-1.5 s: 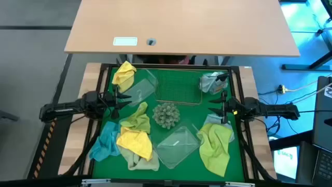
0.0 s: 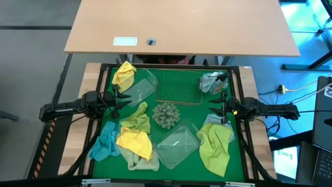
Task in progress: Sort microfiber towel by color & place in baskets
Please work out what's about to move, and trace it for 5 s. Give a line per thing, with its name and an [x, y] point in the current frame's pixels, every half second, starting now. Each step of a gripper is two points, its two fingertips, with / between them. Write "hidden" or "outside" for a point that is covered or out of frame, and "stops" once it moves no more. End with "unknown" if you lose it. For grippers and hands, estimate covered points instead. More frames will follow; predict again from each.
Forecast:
robot's left gripper: [132, 97]/[132, 101] [129, 89]/[130, 93] [123, 80]/[126, 84] [115, 70]/[119, 72] [118, 59]/[123, 60] [123, 58]/[129, 59] [125, 67]/[130, 66] [126, 73]/[131, 72] [126, 74]/[131, 73] [127, 73]/[128, 73] [131, 72]/[131, 72]

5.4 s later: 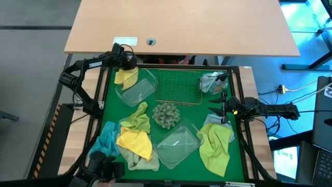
yellow microfiber towel: [127, 75] [136, 65] [138, 68] [139, 71] [132, 80] [130, 87] [131, 88] [133, 89] [136, 90] stops
robot's left gripper: [135, 68]/[135, 68] [134, 52]/[134, 52] [130, 44]/[130, 44] [133, 55]/[133, 55] [130, 74]/[130, 74] [129, 79]/[129, 79] [130, 81]/[130, 81] [135, 84]/[137, 87] [139, 106]/[140, 109] [138, 118]/[138, 122] [138, 124]/[139, 128]

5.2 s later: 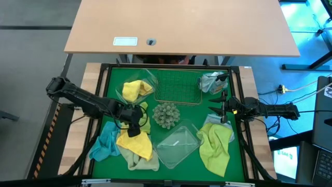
lime green microfiber towel: [137, 119] [137, 119] [138, 119] [141, 118] [154, 112] [163, 101] [169, 89] [175, 91] stops
robot's left gripper: [138, 121]/[140, 126] [134, 118]/[135, 123] [134, 120]/[134, 121] [140, 122]/[140, 122] [153, 111]/[153, 111] [160, 86]/[160, 86] [171, 78]/[171, 78] [178, 84]/[178, 84] [175, 84]/[175, 85] [174, 81]/[176, 85] [169, 76]/[172, 81]
robot's right gripper: [209, 107]/[209, 101] [209, 107]/[209, 101] [209, 107]/[209, 101] [209, 107]/[209, 101] [209, 107]/[209, 101] [209, 107]/[209, 101] [209, 108]/[209, 102] [220, 111]/[217, 105] [227, 112]/[223, 105] [219, 116]/[216, 111] [214, 126]/[213, 122]

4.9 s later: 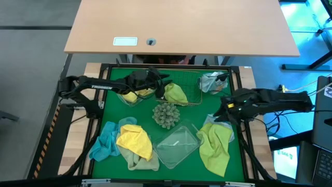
lime green microfiber towel: [215, 148] [215, 148] [215, 148] [215, 148] [213, 142] [205, 114] [207, 93] [199, 86] [183, 88] [176, 90] [175, 91]
robot's left gripper: [170, 76]/[172, 80] [169, 77]/[171, 82] [169, 77]/[171, 82] [169, 77]/[171, 82] [169, 77]/[171, 82] [170, 79]/[172, 83] [170, 78]/[172, 83] [170, 78]/[172, 83] [167, 76]/[169, 81] [157, 90]/[158, 96] [148, 113]/[148, 119]
robot's right gripper: [214, 122]/[213, 118] [213, 135]/[213, 129] [212, 133]/[212, 127] [213, 132]/[213, 129] [215, 129]/[215, 129] [211, 106]/[211, 106] [215, 77]/[215, 77] [204, 66]/[204, 66] [187, 67]/[187, 67] [176, 80]/[176, 80] [177, 84]/[177, 84]

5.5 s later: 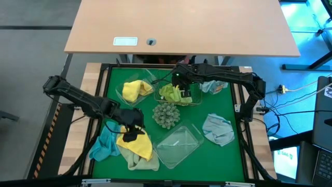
yellow microfiber towel: [136, 141] [136, 141] [136, 141] [136, 142] [136, 142] [136, 139] [141, 112] [138, 86] [136, 83] [139, 85] [141, 86]
robot's left gripper: [145, 128]/[144, 134] [140, 130]/[140, 136] [140, 131]/[141, 136] [141, 132]/[142, 137] [141, 135]/[141, 135] [142, 131]/[142, 131] [141, 106]/[141, 106] [134, 75]/[134, 75] [134, 73]/[134, 73] [142, 86]/[142, 86] [149, 91]/[149, 91]
robot's right gripper: [178, 85]/[178, 80] [184, 86]/[183, 80] [194, 97]/[193, 90] [200, 104]/[200, 96] [207, 103]/[207, 95] [207, 108]/[209, 101] [206, 114]/[207, 107] stops

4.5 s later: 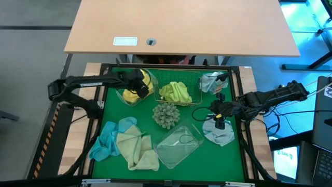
pale blue-grey microfiber towel: [218, 129] [218, 129] [218, 129] [218, 129] [218, 129] [218, 129] [218, 129] [218, 130] [216, 128] [211, 124] [205, 121]
robot's left gripper: [142, 86]/[142, 86] [149, 91]/[149, 91] [151, 83]/[151, 83] [141, 86]/[141, 86] [134, 90]/[134, 90] [133, 88]/[135, 91] [138, 82]/[140, 85] [139, 86]/[142, 89] stops
robot's right gripper: [206, 116]/[207, 110] [206, 116]/[207, 110] [206, 116]/[207, 110] [206, 116]/[207, 110] [206, 116]/[207, 110] [206, 117]/[207, 110] [211, 119]/[212, 113] [214, 123]/[216, 118] [215, 126]/[217, 121] [214, 125]/[214, 124] [208, 119]/[208, 119]

